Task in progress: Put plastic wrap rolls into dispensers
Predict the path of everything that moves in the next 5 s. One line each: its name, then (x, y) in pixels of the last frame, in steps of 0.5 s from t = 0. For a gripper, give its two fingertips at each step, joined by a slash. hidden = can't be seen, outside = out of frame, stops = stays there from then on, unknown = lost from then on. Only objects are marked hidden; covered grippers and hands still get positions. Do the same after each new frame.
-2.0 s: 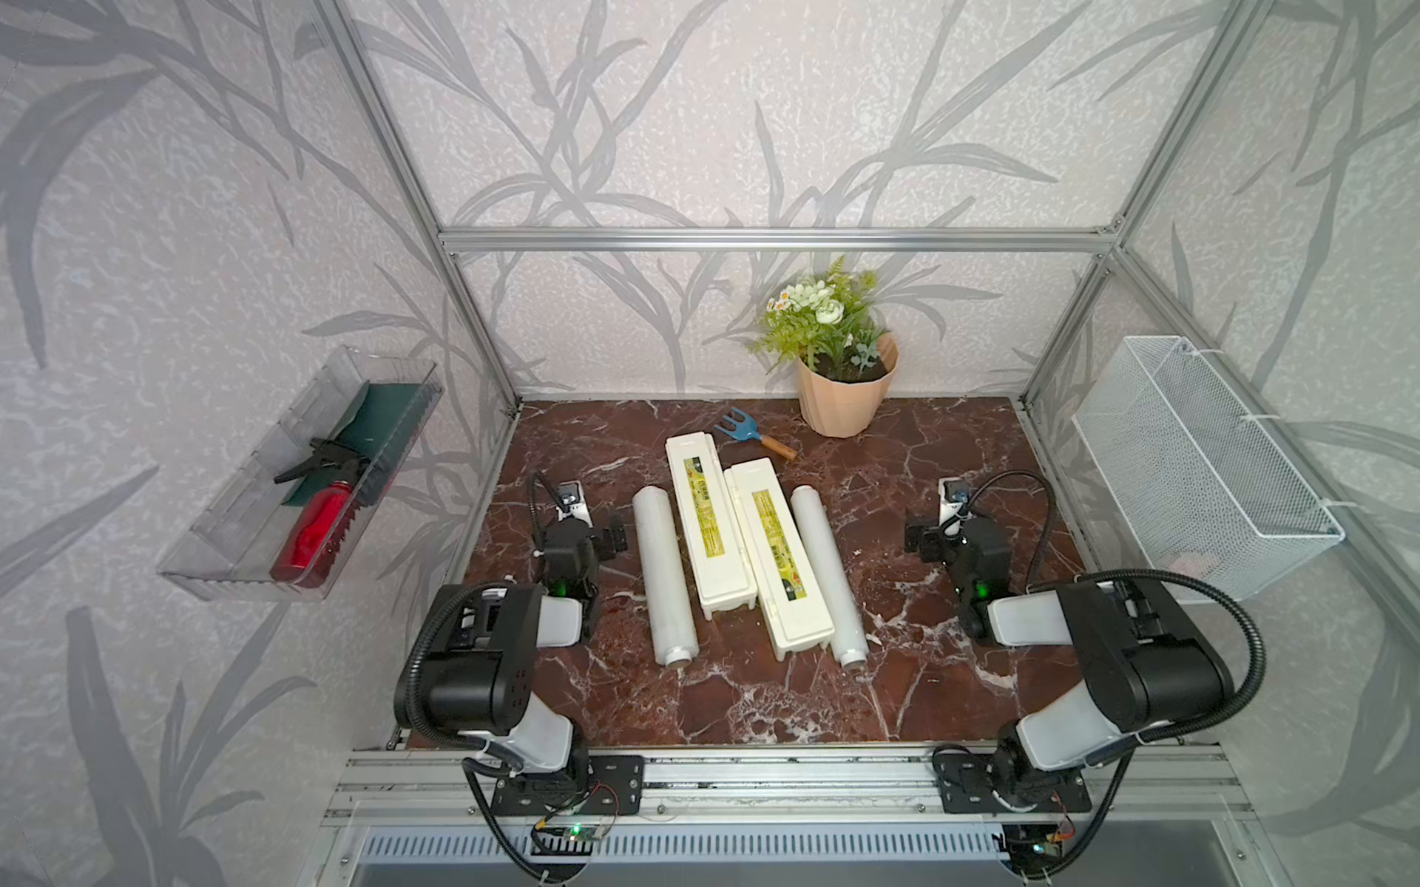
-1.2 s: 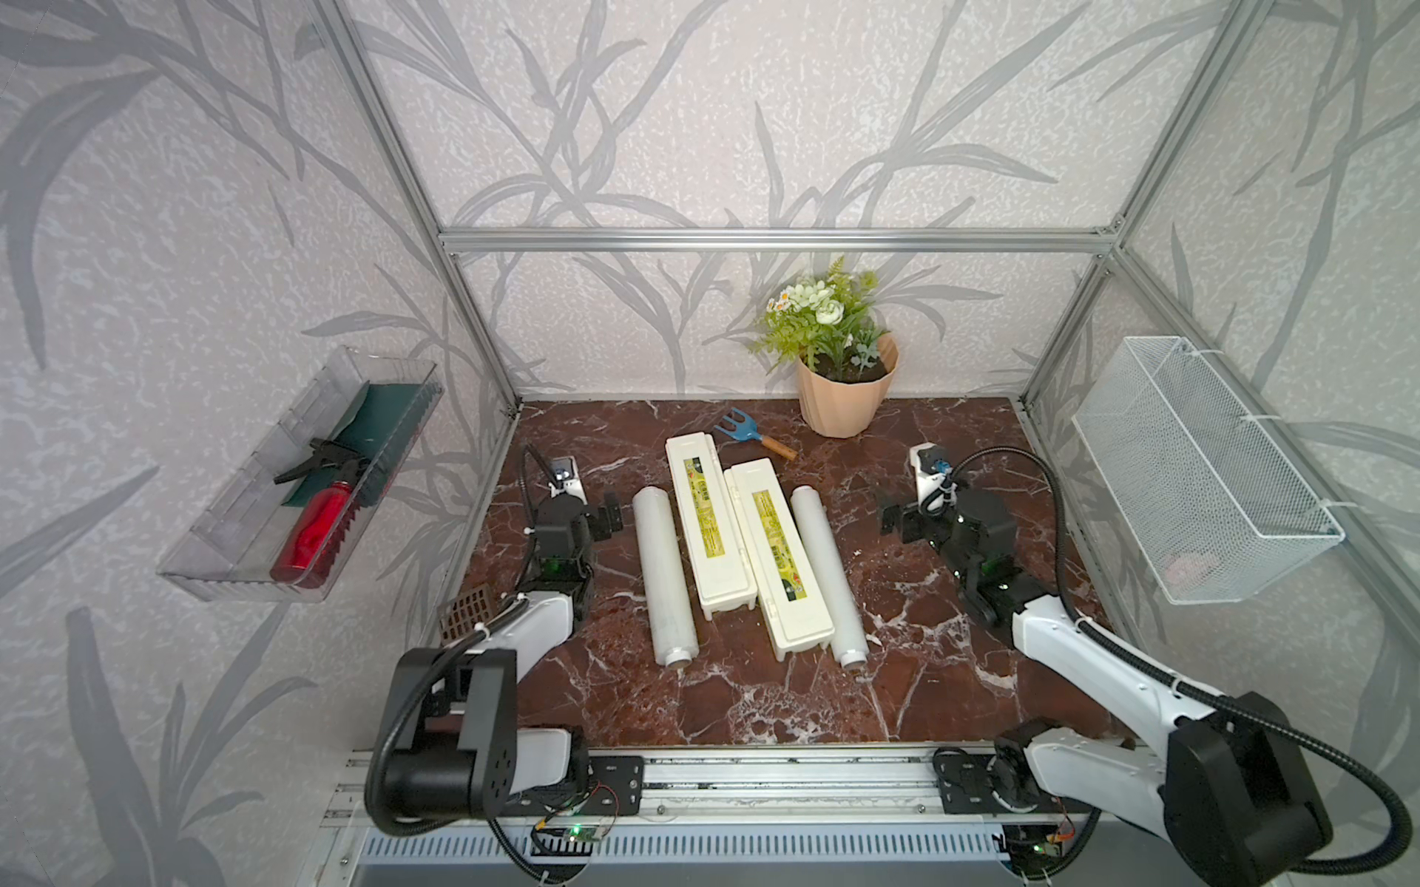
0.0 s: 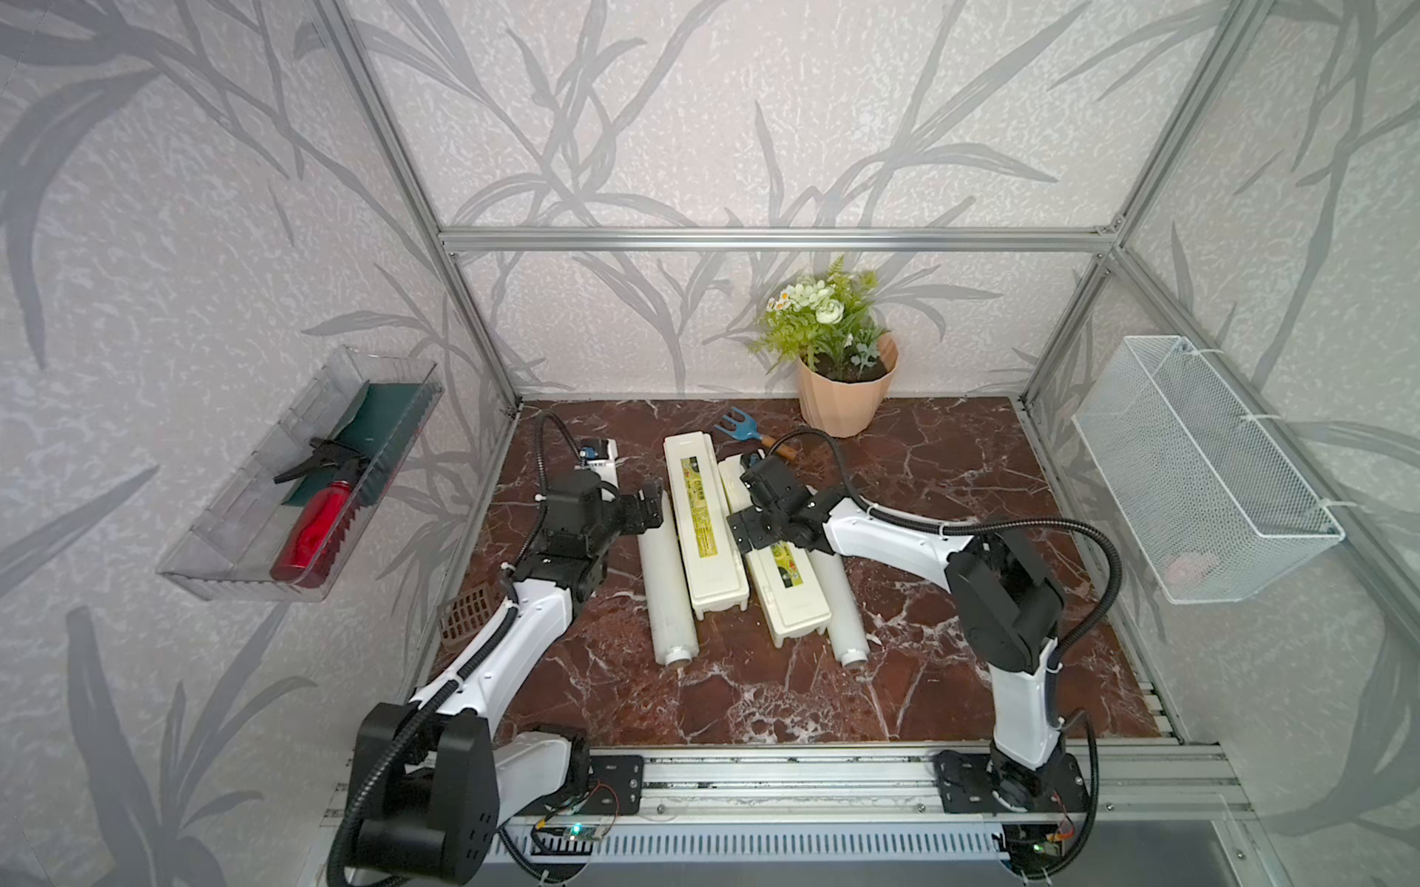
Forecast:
white plastic wrap roll: (666, 574) (666, 574) (651, 577) (635, 580) (615, 584) (597, 590) (579, 597) (567, 599) stops
white plastic wrap roll: (828, 574) (832, 574) (833, 573) (831, 573) (816, 577) (801, 580) (785, 583) (773, 587) stops
cream dispenser base tray: (774, 552) (772, 548) (808, 529) (845, 514) (872, 521) (871, 532) (870, 543) (874, 535) (874, 545) (871, 558) (868, 564)
cream dispenser lid with yellow label: (774, 543) (772, 539) (812, 519) (852, 502) (881, 510) (881, 524) (881, 537) (887, 526) (887, 536) (896, 549) (901, 554)
robot's left gripper: (610, 487)/(660, 484) (616, 488)/(666, 486) (624, 469)/(674, 470) (684, 443)/(729, 471) (771, 444)/(794, 495) (798, 466)/(809, 524) (812, 481)/(817, 536) (814, 475)/(822, 527) (819, 485)/(826, 536) (834, 505)/(838, 560) (831, 506)/(833, 563)
robot's right gripper: (736, 528)/(783, 506) (736, 527)/(781, 506) (745, 530)/(786, 503) (829, 508)/(863, 474) (852, 529)/(869, 479) (853, 551)/(863, 499) (849, 564)/(857, 509) (849, 549)/(866, 489) (848, 555)/(868, 495) (830, 571)/(839, 512) (829, 571)/(834, 515)

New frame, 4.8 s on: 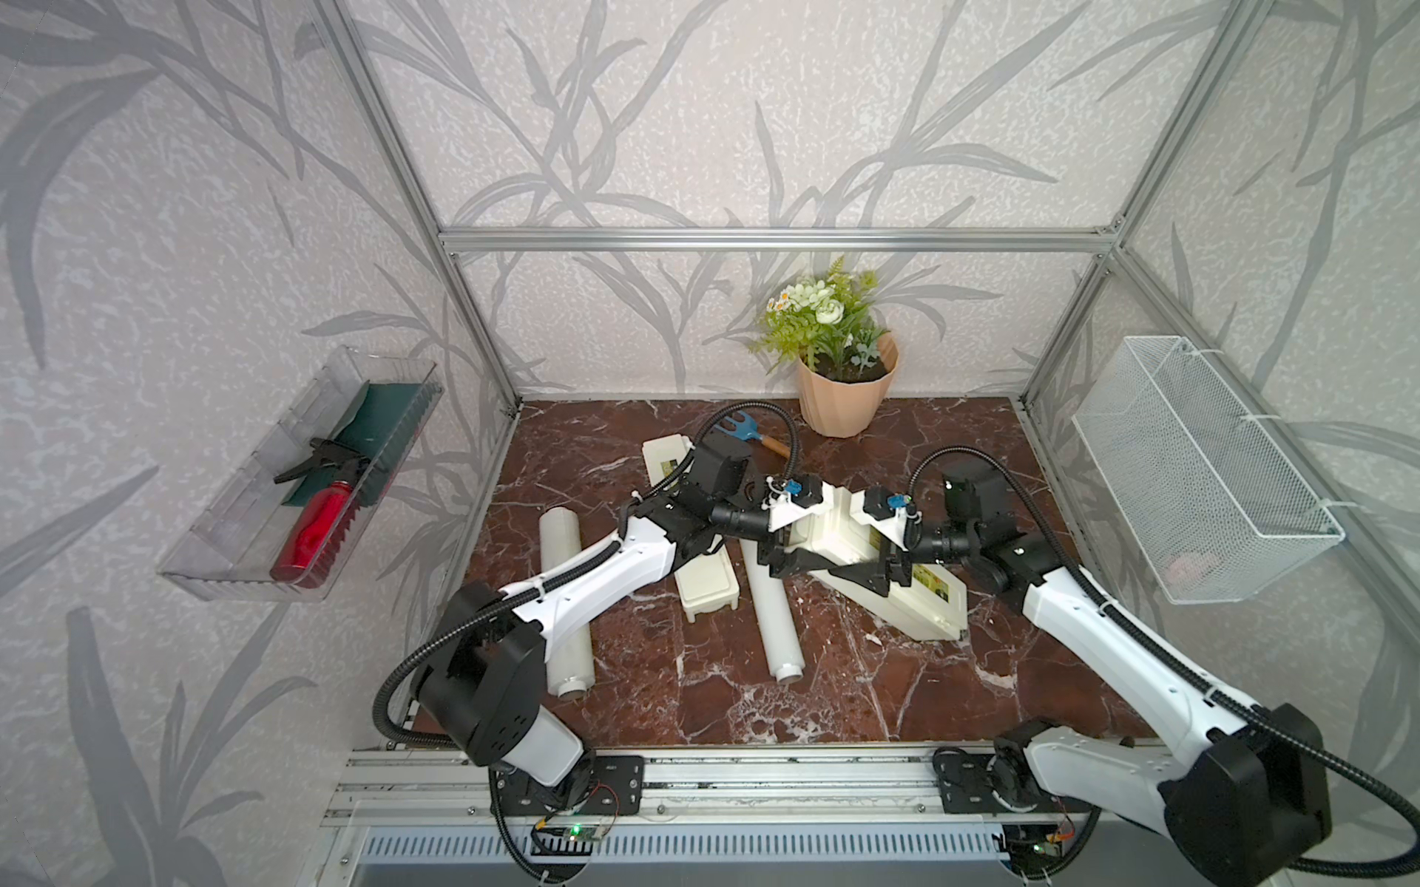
cream dispenser base tray: (870, 565) (867, 562) (859, 548) (836, 514) (822, 494) (822, 490) (823, 486) (826, 488) (837, 503) stops
cream dispenser lid with yellow label: (901, 557) (901, 550) (910, 544) (940, 532) (972, 552) (986, 571) stops
robot's left gripper: (833, 507)/(835, 563) (831, 501)/(832, 559) (826, 497)/(830, 554) (769, 453)/(786, 501) (771, 453)/(791, 499) (770, 451)/(790, 497) (772, 450)/(792, 494) (777, 451)/(795, 496) (794, 467)/(807, 515) (800, 470)/(810, 519) (786, 452)/(805, 501)
robot's right gripper: (829, 571)/(835, 516) (836, 567)/(841, 511) (849, 549)/(858, 495) (882, 511)/(908, 462) (894, 518)/(929, 488) (911, 545)/(944, 522) (924, 523)/(964, 501) (892, 529)/(913, 478) (857, 536)/(869, 481) (845, 542)/(850, 491) (843, 529)/(850, 494)

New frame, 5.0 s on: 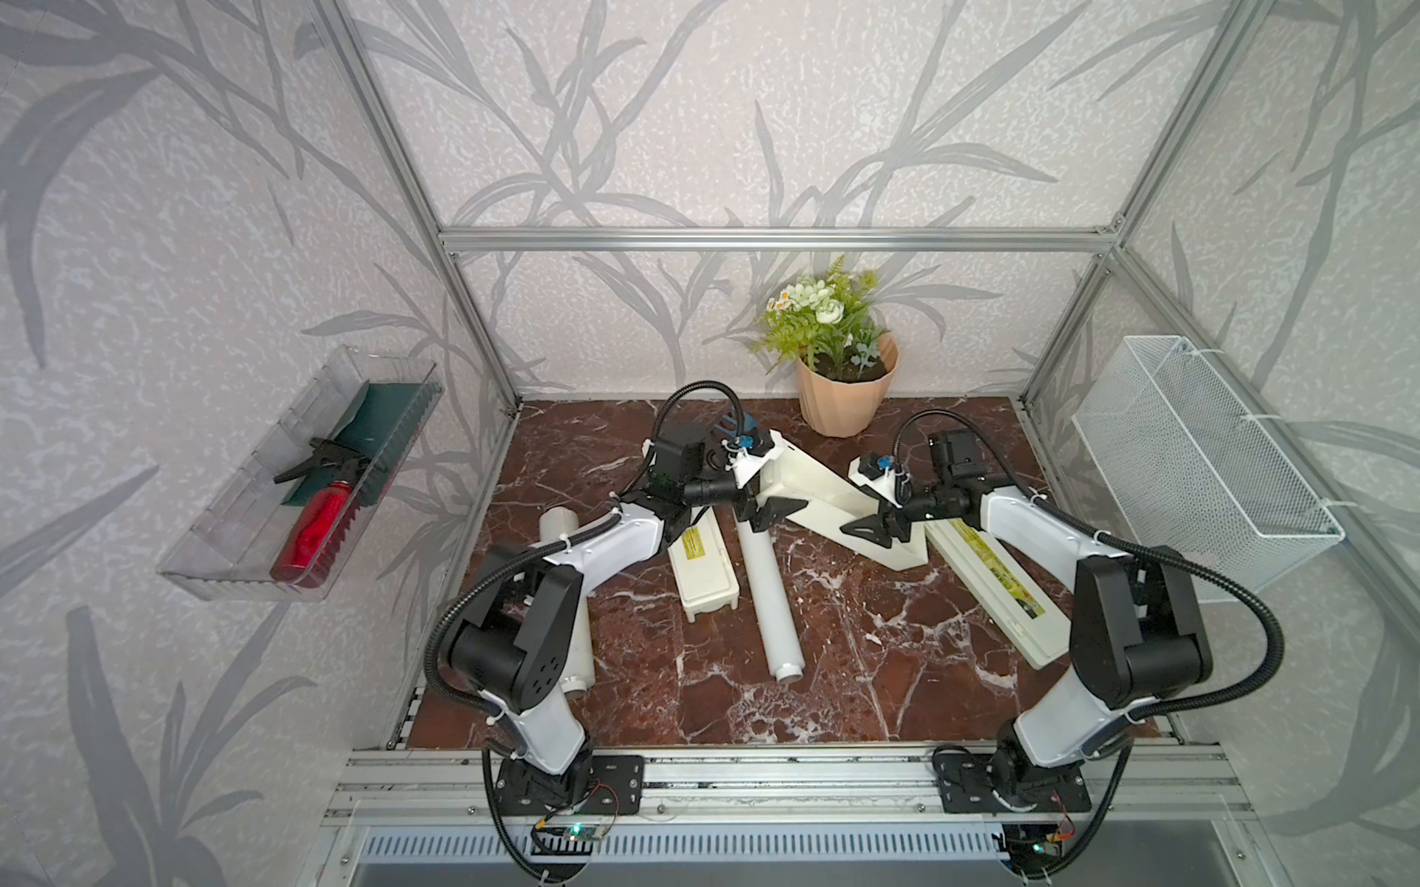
white plastic wrap roll: (768, 588) (768, 588) (768, 588) (768, 588) (769, 588) (768, 588) (768, 588) (768, 588) (772, 588) (774, 586) (777, 558)
cream dispenser base tray: (843, 501) (808, 472) (816, 490) (814, 490) (830, 504) (851, 519) stops
robot's left gripper: (786, 452)/(805, 501) (751, 450)/(780, 488) (753, 458)/(780, 493) (768, 472)/(794, 491) (787, 506)/(815, 519) (815, 535)/(844, 543) (814, 535)/(843, 543) (697, 440)/(736, 444) (665, 442)/(707, 445) stops
robot's right gripper: (843, 529)/(850, 494) (851, 519)/(871, 492) (863, 552)/(888, 523) (873, 524)/(909, 503) (864, 518)/(904, 514) (862, 503)/(901, 508) (858, 475)/(902, 478) (787, 511)/(836, 500) (747, 560)/(787, 546) (749, 560)/(778, 553) (757, 543)/(787, 541)

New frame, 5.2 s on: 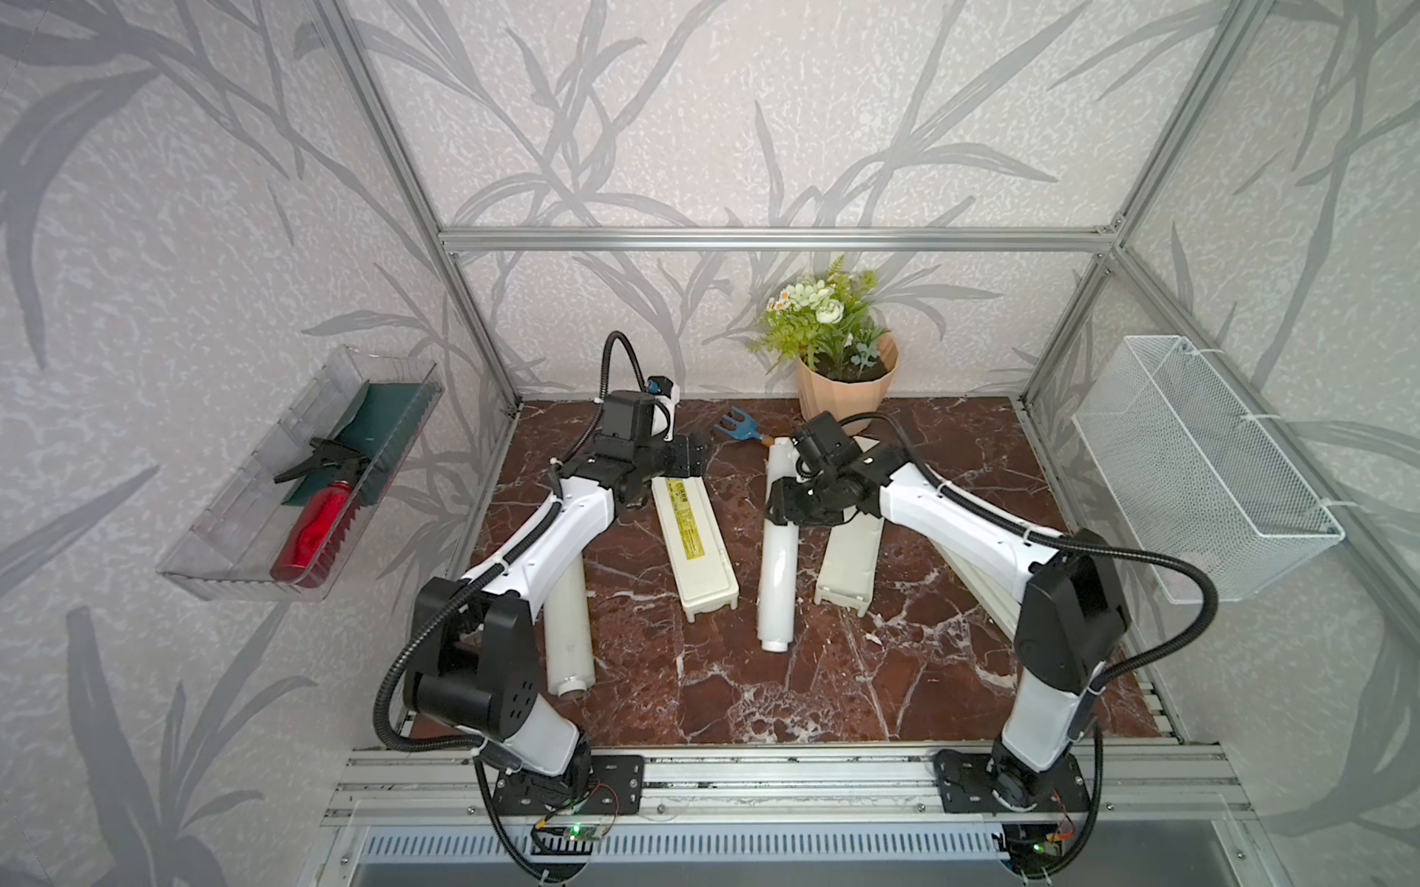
white plastic wrap roll: (779, 543) (814, 519) (856, 495) (865, 484) (876, 489) (875, 510) (868, 526) stops
robot's left gripper: (669, 443)/(709, 444) (694, 456)/(732, 458) (741, 473)/(776, 479) (767, 484)/(800, 491) (767, 484)/(800, 492) (766, 485)/(799, 493) (764, 489)/(797, 497) (765, 486)/(799, 494) (794, 470)/(829, 480) (816, 487)/(849, 497) (813, 496)/(847, 507)
robot's right gripper: (766, 513)/(795, 515) (811, 484)/(837, 495) (856, 460)/(879, 476) (865, 448)/(886, 465) (872, 455)/(895, 468) (864, 475)/(889, 485) (856, 492)/(883, 499) (845, 491)/(892, 503) (852, 470)/(900, 477) (929, 539)/(980, 523) (934, 543)/(979, 521)

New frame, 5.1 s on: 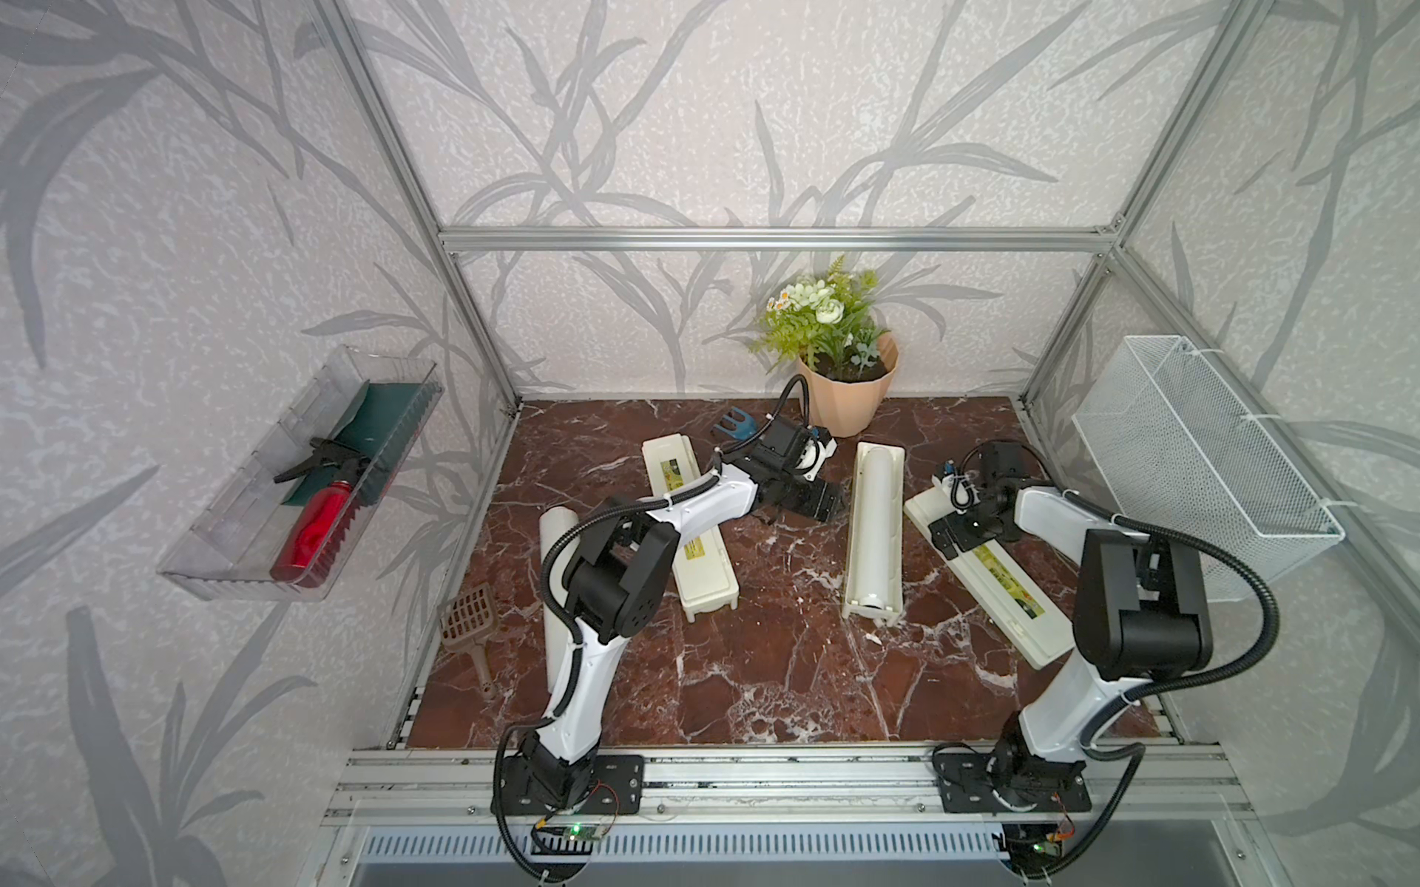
cream dispenser lid with yellow label: (992, 574) (988, 574) (982, 574) (966, 554) (928, 532) (921, 521) (916, 521) (912, 525) (908, 529) (905, 526) (901, 517)
robot's left gripper: (813, 496)/(846, 508) (807, 496)/(842, 508) (807, 496)/(841, 507) (795, 523)/(828, 534) (817, 548)/(848, 563) (849, 567)/(878, 585) (775, 510)/(809, 520) stops
robot's right gripper: (936, 545)/(980, 523) (933, 546)/(974, 528) (929, 545)/(968, 533) (930, 513)/(973, 519) (891, 488)/(933, 501) (884, 475)/(927, 484) (869, 484)/(912, 489) (871, 489)/(915, 493) (867, 496)/(911, 500) (869, 488)/(913, 491) (865, 480)/(908, 481)

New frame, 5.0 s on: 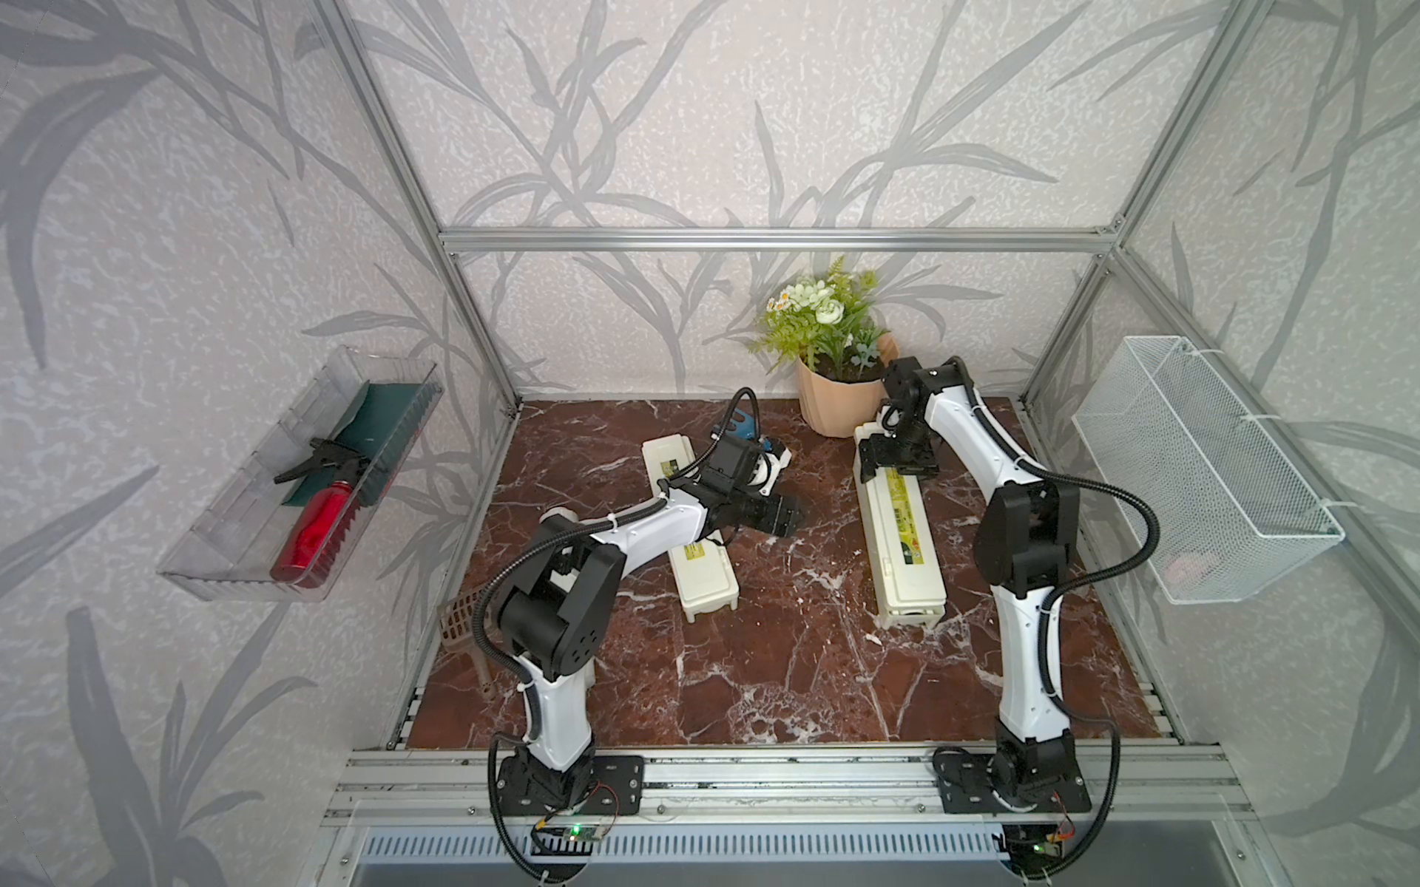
robot's left gripper: (772, 506)/(806, 517) (773, 508)/(807, 519) (773, 510)/(807, 520) (774, 511)/(808, 522) (812, 539)/(849, 556) (860, 563)/(894, 587) (878, 579)/(918, 600) (880, 581)/(921, 602) stops

